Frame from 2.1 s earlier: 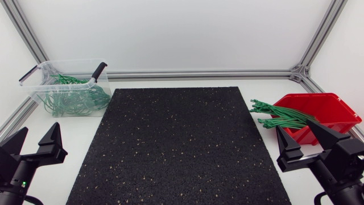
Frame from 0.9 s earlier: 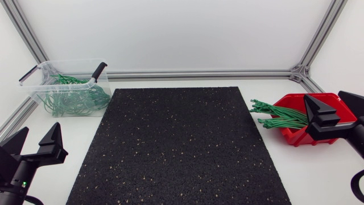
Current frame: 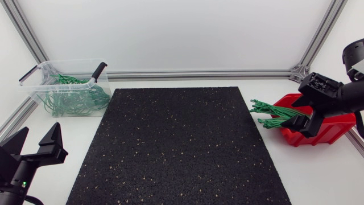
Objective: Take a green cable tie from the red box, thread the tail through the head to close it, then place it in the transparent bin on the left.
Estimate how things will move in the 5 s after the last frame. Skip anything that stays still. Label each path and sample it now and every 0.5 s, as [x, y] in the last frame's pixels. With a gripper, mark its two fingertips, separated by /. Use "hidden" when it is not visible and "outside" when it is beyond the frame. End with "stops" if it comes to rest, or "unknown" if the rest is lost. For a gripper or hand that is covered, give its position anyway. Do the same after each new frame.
green cable tie: [291, 123] [291, 123] [291, 123] [291, 124] [294, 127] [298, 130] [293, 128] [293, 127] [294, 128] [297, 131] [298, 130]
robot's right gripper: [279, 127]/[291, 106] [277, 144]/[279, 121] [278, 161]/[276, 136] [274, 149]/[274, 125] [279, 154]/[279, 129] [287, 160]/[285, 134] [289, 158]/[287, 133] [281, 156]/[279, 132] [281, 150]/[279, 127] [287, 160]/[285, 138] [288, 154]/[287, 140]

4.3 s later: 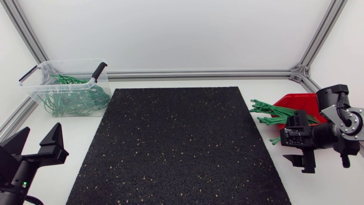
robot's right gripper: [283, 158]/[281, 134] [289, 156]/[287, 139] [282, 138]/[282, 131] [281, 129]/[282, 119] [285, 137]/[284, 126] [281, 136]/[281, 132] [282, 123]/[282, 123] [285, 134]/[285, 120] [284, 138]/[284, 128] [281, 138]/[281, 133] [281, 134]/[281, 134]

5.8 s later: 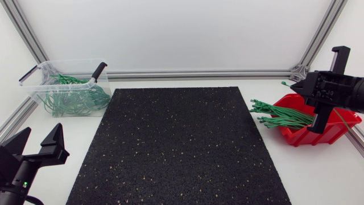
green cable tie: [320, 100] [280, 136] [235, 167] [205, 154] [193, 158] [196, 158] [199, 156] [197, 152] [195, 153] stops
robot's left gripper: [31, 128]/[64, 124] [34, 129]/[67, 125] [37, 129]/[70, 127] [42, 130]/[74, 129] [62, 128]/[89, 130] [98, 115]/[110, 124] [143, 106]/[152, 119] [173, 108]/[181, 122] [182, 111]/[190, 125] [185, 107]/[191, 115] [187, 108]/[190, 111]
robot's right gripper: [289, 88]/[289, 88] [258, 115]/[258, 115] [207, 146]/[207, 146] [190, 117]/[190, 117] [177, 122]/[177, 122] [184, 124]/[184, 124] [185, 122]/[185, 122] [185, 114]/[185, 114] [182, 116]/[182, 116] stops

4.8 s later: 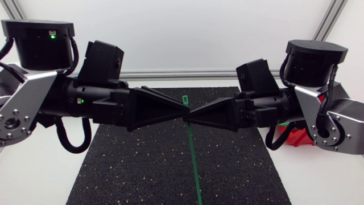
green cable tie: [193, 155] [194, 154] [195, 154] [189, 152] [185, 150] [183, 150] [179, 151] [175, 149] [171, 143] [167, 138] [167, 140]
robot's left gripper: [186, 108]/[191, 114] [190, 110]/[192, 112] [191, 110]/[193, 111] [190, 109]/[190, 109] [183, 102]/[183, 102] [183, 103]/[183, 103] [184, 105]/[184, 105] [174, 98]/[174, 98] [167, 86]/[167, 86] [169, 83]/[169, 83] [171, 87]/[171, 87]
robot's right gripper: [181, 118]/[181, 118] [181, 118]/[181, 118] [183, 118]/[183, 118] [178, 122]/[178, 121] [179, 126]/[179, 125] [178, 127]/[178, 127] [176, 129]/[176, 129] [182, 136]/[182, 131] [191, 120]/[192, 112] [185, 127]/[191, 106] [187, 134]/[195, 109]

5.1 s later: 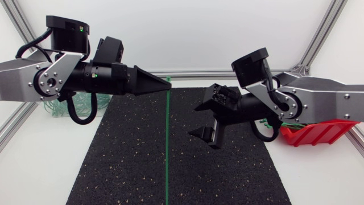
green cable tie: [167, 141] [168, 142] [168, 142] [165, 136] [161, 130] [158, 124] [159, 125] stops
robot's left gripper: [172, 88]/[172, 88] [172, 89]/[172, 89] [172, 89]/[172, 89] [172, 94]/[172, 94] [159, 74]/[159, 74] [156, 69]/[156, 69] [158, 71]/[158, 71] stops
robot's right gripper: [187, 135]/[194, 110] [186, 126]/[188, 97] [188, 118]/[186, 90] [177, 139]/[169, 118] [165, 154]/[154, 135] [164, 167]/[154, 154] [162, 169]/[154, 161] [162, 171]/[159, 168] [162, 168]/[161, 167] stops

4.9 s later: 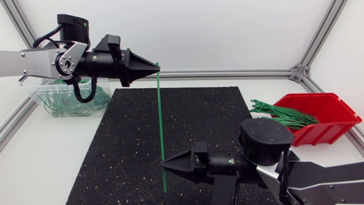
green cable tie: [161, 126] [162, 128] [162, 130] [164, 133] [164, 140] [164, 148] [166, 161] [168, 182] [173, 181] [175, 177] [178, 174]
robot's left gripper: [161, 70]/[161, 70] [161, 71]/[161, 70] [163, 73]/[163, 72] [165, 76]/[165, 75] [162, 76]/[162, 76] [160, 88]/[160, 88] [166, 97]/[166, 97] [166, 107]/[166, 107] [166, 104]/[167, 104] [166, 107]/[166, 107] [167, 102]/[167, 103]
robot's right gripper: [162, 166]/[160, 163] [164, 170]/[162, 168] [163, 171]/[162, 169] [163, 172]/[163, 171] [162, 169]/[162, 169] [161, 184]/[161, 184] [154, 202]/[154, 202] [146, 159]/[146, 159] [149, 124]/[149, 124] [157, 113]/[157, 113] [160, 117]/[160, 117]

